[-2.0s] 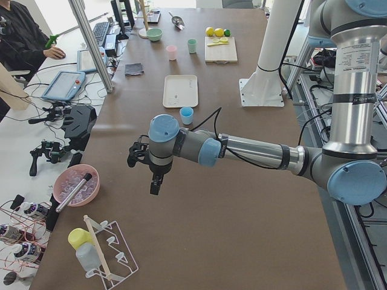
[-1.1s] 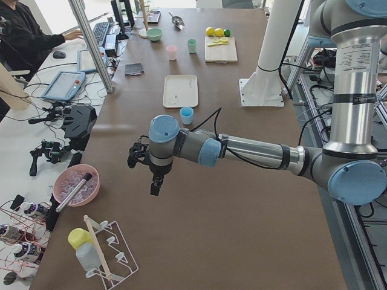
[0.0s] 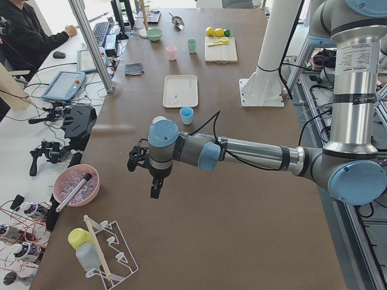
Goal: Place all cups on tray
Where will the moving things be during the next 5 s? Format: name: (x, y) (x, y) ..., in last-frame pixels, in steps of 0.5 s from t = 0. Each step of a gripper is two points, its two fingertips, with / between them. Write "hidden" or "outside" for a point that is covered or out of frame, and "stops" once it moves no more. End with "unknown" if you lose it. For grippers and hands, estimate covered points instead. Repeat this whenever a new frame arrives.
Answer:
green cup: (192, 46) (192, 46) (192, 46) (192, 46) (192, 46) (192, 46) (192, 46) (192, 46) (192, 45) (188, 42) (185, 40)
robot's left gripper: (156, 195)/(162, 175) (153, 192)/(160, 172) (152, 191)/(159, 171) (153, 171)/(157, 152) (165, 144)/(166, 127) (167, 131)/(168, 115) (167, 128)/(167, 112) (167, 126)/(167, 111) (167, 126)/(168, 110) (167, 125)/(168, 110) (169, 122)/(170, 107)
robot's right gripper: (196, 2)/outside (195, 2)/outside (194, 3)/outside (190, 9)/(188, 5) (187, 17)/(187, 14) (187, 25)/(187, 21) (186, 35)/(187, 30) (191, 41)/(191, 36) (192, 45)/(193, 39) (190, 45)/(190, 44) (186, 37)/(186, 37)

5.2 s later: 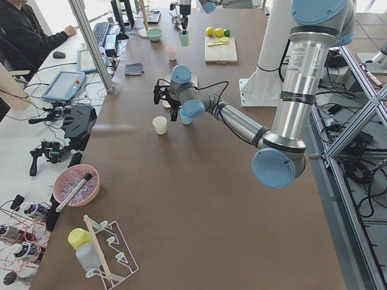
blue cup: (187, 115) (187, 115) (187, 115) (187, 115) (187, 115) (183, 107) (181, 99) (179, 90) (178, 84) (182, 87) (186, 91)
green cup: (184, 39) (182, 38) (182, 42) (184, 53) (186, 60) (185, 64) (186, 68) (187, 72) (187, 76) stops
robot's left gripper: (172, 120)/(172, 105) (182, 118)/(183, 104) (184, 121)/(184, 108) (185, 123)/(185, 111) (186, 121)/(186, 114) (182, 112)/(182, 111) (180, 97)/(180, 96) (179, 90)/(179, 89) (180, 89)/(180, 89) (184, 93)/(184, 93) (188, 96)/(188, 96)
robot's right gripper: (185, 35)/(185, 35) (182, 34)/(182, 34) (182, 39)/(182, 39) (185, 51)/(185, 51) (186, 58)/(187, 57) (186, 61)/(186, 61) (186, 68)/(186, 68) (186, 72)/(187, 71) (177, 60)/(180, 55) (165, 41)/(168, 36) (161, 36)/(163, 30)

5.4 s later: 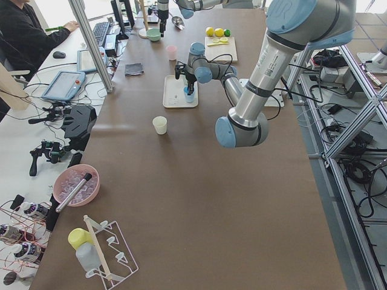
pink cup: (172, 53) hidden hidden hidden (164, 45) (164, 47) (165, 53) (169, 60) (171, 66) (171, 71) (172, 75)
cream cup: (160, 125) (160, 125) (160, 125) (160, 125) (160, 125) (160, 125) (160, 125) (160, 125) (160, 125) (158, 110) (156, 94)
robot's left gripper: (189, 95)/(188, 92) (180, 94)/(180, 83) (169, 93)/(171, 81) (163, 94)/(165, 82) (157, 99)/(160, 87) (150, 116)/(155, 104) (147, 131)/(153, 118) (152, 133)/(157, 121) (156, 133)/(160, 124) (154, 120)/(154, 119) (153, 98)/(153, 97)
robot's right gripper: (162, 37)/(164, 32) (167, 44)/(168, 38) (170, 49)/(172, 44) (171, 52)/(172, 49) (167, 47)/(167, 46) (164, 44)/(164, 43) (167, 50)/(167, 50) (170, 57)/(170, 57) (173, 63)/(173, 63) (173, 68)/(174, 68) (172, 71)/(173, 71)

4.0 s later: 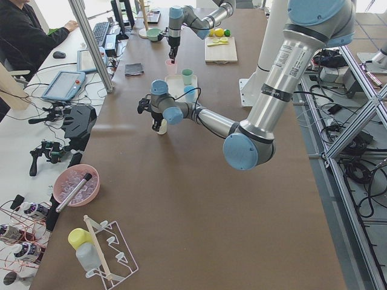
pink cup: (171, 67) (171, 71) (172, 75) (172, 76) hidden hidden hidden hidden hidden (172, 76) (172, 76)
cream cup: (160, 125) (158, 109) (156, 92) (160, 87) (167, 89) (174, 93) stops
robot's left gripper: (157, 132)/(160, 125) (153, 117)/(153, 117) (153, 96)/(153, 96) (161, 91)/(161, 91) (171, 92)/(171, 91) (173, 95)/(173, 95) (166, 92)/(168, 84) (147, 102)/(152, 90) (135, 133)/(145, 120) (138, 166)/(147, 151) (136, 181)/(144, 164)
robot's right gripper: (173, 63)/(173, 63) (173, 68)/(174, 68) (172, 72)/(172, 71) (166, 68)/(169, 64) (159, 56)/(164, 51) (157, 50)/(163, 46) (158, 45)/(162, 40) (162, 31)/(165, 27) (176, 20)/(176, 16) (188, 11)/(187, 5) (188, 2)/outside

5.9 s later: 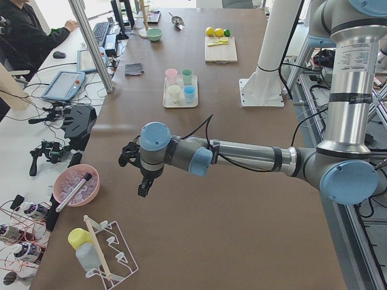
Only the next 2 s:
robot's left gripper: (150, 194)/(160, 174) (159, 200)/(167, 179) stops

